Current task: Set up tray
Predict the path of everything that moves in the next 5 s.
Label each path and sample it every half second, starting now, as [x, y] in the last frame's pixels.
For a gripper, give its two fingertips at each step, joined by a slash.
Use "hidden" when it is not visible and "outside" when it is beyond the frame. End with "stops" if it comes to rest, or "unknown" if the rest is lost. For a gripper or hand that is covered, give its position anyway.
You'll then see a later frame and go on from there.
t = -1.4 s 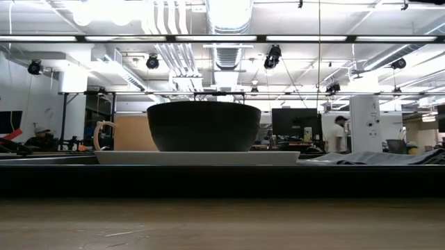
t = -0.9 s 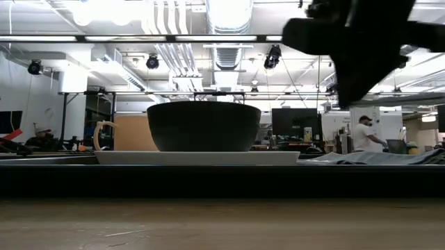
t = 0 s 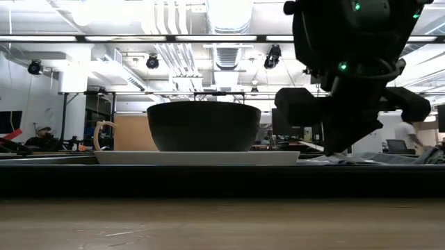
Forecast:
gray plastic utensil: [339, 155] [336, 158] [334, 160] stops
teal-handled utensil: hidden hidden hidden hidden hidden hidden hidden hidden hidden [406, 143] [381, 110]
robot's right gripper: [328, 153]/[328, 153] [320, 156]/[320, 156] [321, 167]/[322, 167] [313, 153]/[321, 153] [368, 134]/[377, 129] [388, 132]/[397, 130] [381, 147]/[393, 143] [388, 169]/[398, 166] [379, 171]/[383, 170] [381, 148]/[381, 148] [342, 111]/[342, 112]

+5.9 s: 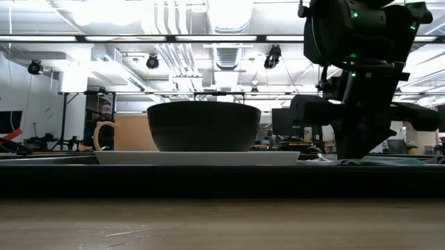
robot's left gripper: outside outside [106, 4]/outside [122, 22]/[115, 10] [102, 26]/[92, 13] [69, 23]/[44, 2] [68, 24]/[41, 7] [79, 46]/[57, 33] [79, 48]/[57, 34] [79, 48]/[57, 34] [82, 46]/[60, 32]
robot's right gripper: [341, 167]/[343, 167] [331, 156]/[342, 156] [319, 64]/[326, 66] [334, 40]/[335, 44] [342, 16]/[341, 20] outside outside outside outside outside outside

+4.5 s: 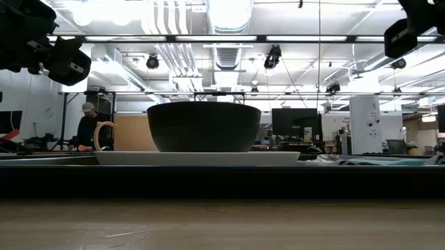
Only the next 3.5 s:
robot's left gripper: [79, 48]/[57, 34] [82, 46]/[60, 32] [89, 53]/[71, 40] [90, 57]/[71, 45] [90, 69]/[72, 57] [90, 83]/[72, 72] [89, 96]/[71, 87] [88, 105]/[70, 97]
robot's right gripper: outside outside [395, 10]/[386, 18] [394, 21]/[386, 29] [376, 45]/[370, 52] [372, 71]/[368, 74] [373, 77]/[368, 80] [373, 77]/[367, 80]

